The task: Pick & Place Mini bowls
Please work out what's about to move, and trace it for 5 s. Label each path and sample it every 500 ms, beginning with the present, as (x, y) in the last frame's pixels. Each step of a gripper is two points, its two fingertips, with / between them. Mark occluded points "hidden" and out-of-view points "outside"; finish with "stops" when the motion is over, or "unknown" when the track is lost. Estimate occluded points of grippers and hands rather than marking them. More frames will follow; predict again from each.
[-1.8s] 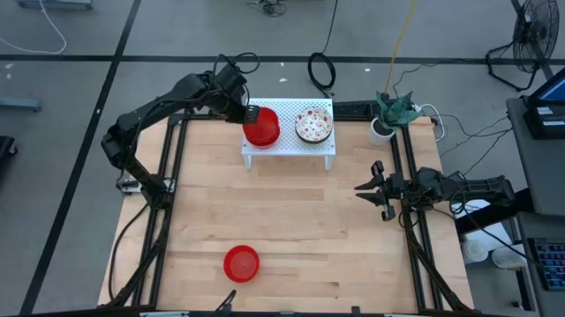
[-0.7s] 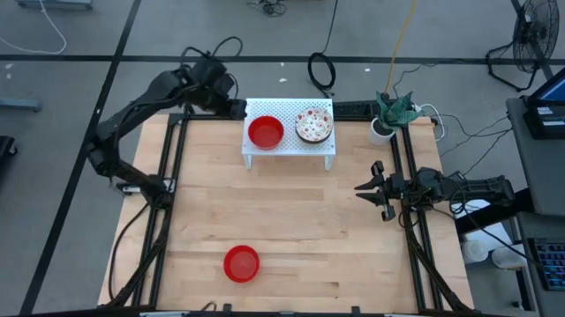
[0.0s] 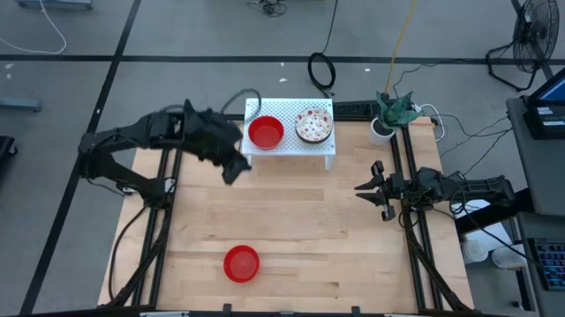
red mini bowl: (241, 263) (241, 263) (241, 263) (241, 263) (241, 263) (241, 263) (240, 259) (239, 250) (232, 232) (234, 228) (243, 232)
robot's left gripper: (249, 159)/(252, 165) (251, 208)/(253, 216) (256, 241)/(255, 251) (240, 241)/(241, 249) (231, 244)/(233, 252) (232, 245)/(234, 253) (237, 240)/(240, 248) (235, 241)/(239, 247) (214, 220)/(221, 223) (217, 216)/(224, 219) (235, 221)/(241, 225)

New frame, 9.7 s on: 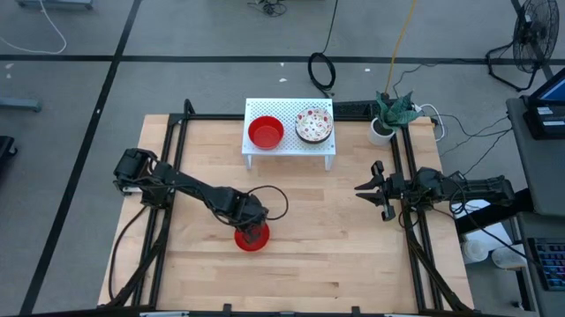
red mini bowl: (252, 234) (252, 234) (252, 234) (252, 234) (252, 234) (254, 233) (259, 228) (260, 187) (254, 130) (260, 124) (264, 120)
robot's left gripper: (245, 223)/(245, 223) (244, 221)/(245, 223) (245, 222)/(245, 223) (244, 221)/(246, 223) (244, 221)/(246, 223) (244, 223)/(245, 225) (249, 219)/(250, 220) (255, 181)/(255, 181) (243, 113)/(243, 113) (243, 106)/(244, 106) (252, 120)/(253, 120)

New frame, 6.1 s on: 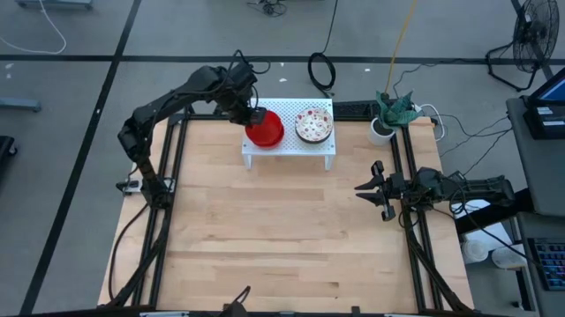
red mini bowl: (263, 128) (269, 130) (274, 132) stops
robot's left gripper: (251, 126)/(251, 126) (253, 128)/(259, 129) (254, 121)/(261, 121) (223, 85)/(226, 90) (148, 105)/(148, 116) (169, 127)/(174, 133) (212, 143)/(214, 152) (216, 148)/(219, 156) stops

